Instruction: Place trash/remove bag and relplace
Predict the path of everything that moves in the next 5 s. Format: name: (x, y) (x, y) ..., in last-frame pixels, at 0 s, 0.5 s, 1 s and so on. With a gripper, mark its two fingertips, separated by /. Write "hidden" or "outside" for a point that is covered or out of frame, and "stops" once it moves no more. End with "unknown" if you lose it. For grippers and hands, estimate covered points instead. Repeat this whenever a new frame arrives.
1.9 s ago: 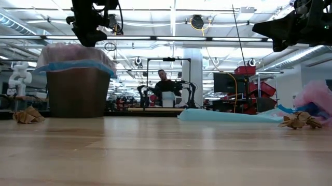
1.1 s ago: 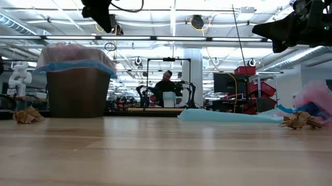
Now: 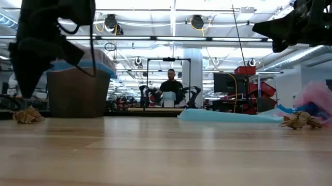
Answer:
crumpled brown paper: (29, 116) (42, 112) (60, 97) (94, 41) hidden hidden hidden hidden hidden hidden hidden
left gripper: (27, 99)/(30, 94) (37, 104)/(40, 100) (52, 97)/(55, 95) (89, 42)/(91, 41) (89, 45)/(92, 44) (88, 45)/(88, 43) (88, 41)/(85, 36) (88, 37)/(81, 30) (58, 56)/(54, 49) (22, 81)/(20, 74) (0, 101)/(0, 93)

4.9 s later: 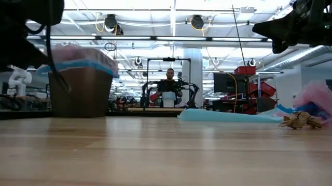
crumpled brown paper: hidden hidden (3, 93) (57, 56) (101, 27) hidden hidden hidden hidden hidden hidden
left gripper: (0, 101)/(0, 93) outside (0, 91)/(0, 89) (56, 58)/(57, 56) (100, 36)/(102, 35) (94, 57)/(98, 56) (93, 56)/(100, 55) (79, 37)/(83, 34) (32, 23)/(34, 19) outside outside

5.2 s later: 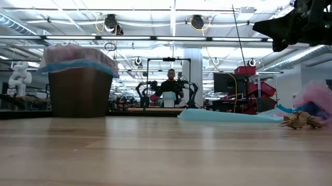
crumpled brown paper: hidden hidden (94, 18) (90, 32) hidden hidden hidden hidden hidden hidden hidden
left gripper: outside outside (103, 22)/(99, 19) (95, 36)/(92, 34) (92, 45)/(87, 42) (98, 38)/(95, 35) (73, 58)/(71, 54) (40, 85)/(39, 80) (7, 112)/(6, 106) (0, 123)/(0, 117) (0, 124)/(0, 119)

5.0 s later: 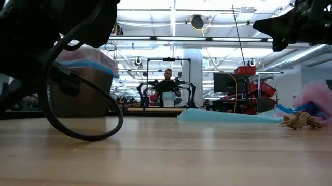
brown trash bin with pink liner: (79, 81) (79, 81) (79, 81) (79, 81) (79, 81) (79, 81) (79, 81) (79, 81) (79, 81) (84, 80) (93, 78)
white paper scrap: hidden hidden hidden (1, 95) (126, 29) (108, 38) (98, 43) hidden hidden hidden hidden
left gripper: (0, 124)/(0, 119) (0, 125)/(0, 123) (0, 129)/(0, 127) (0, 91)/(0, 89) (119, 25)/(120, 24) (104, 34)/(105, 33) (91, 44)/(93, 43) (87, 52)/(92, 50) (90, 59)/(96, 58) (97, 63)/(102, 62) (105, 63)/(108, 63)

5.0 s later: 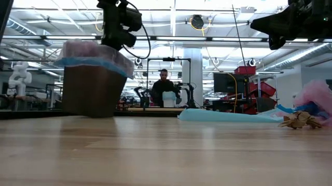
brown trash bin with pink liner: (93, 78) (106, 76) (113, 69) (117, 61) stops
crumpled pink and blue plastic bag: (314, 102) (314, 102) (314, 102) (314, 102) (314, 102) (314, 102) (314, 102) (314, 105) (315, 112) (285, 95) (243, 53)
left gripper: (105, 63)/(108, 63) (113, 57)/(117, 56) (119, 44)/(123, 44) (125, 32)/(130, 31) (125, 30)/(134, 29) outside outside outside outside outside outside
right gripper: (250, 27)/(253, 21) (250, 27)/(253, 21) (250, 26)/(253, 20) (251, 23)/(255, 16) (252, 19)/(255, 12) (255, 45)/(257, 38) (285, 67)/(284, 63) (316, 92)/(312, 90) (325, 125)/(321, 121) (289, 99)/(290, 96) (243, 50)/(246, 48)

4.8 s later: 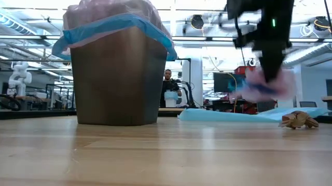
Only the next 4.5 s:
brown trash bin with pink liner: (117, 61) (117, 61) (117, 61) (117, 61) (117, 61) (117, 60) (105, 52) (101, 52) (104, 54) (104, 54)
crumpled pink and blue plastic bag: (267, 86) (208, 3) (147, 4) hidden hidden hidden hidden hidden hidden hidden
right gripper: (268, 83)/(271, 80) (205, 1)/(209, 0) (146, 0)/(149, 0) (138, 16)/(143, 16) (130, 32)/(137, 32) (143, 34)/(147, 33) (141, 18)/(145, 18) outside (216, 15)/(219, 11) (257, 63)/(256, 59)

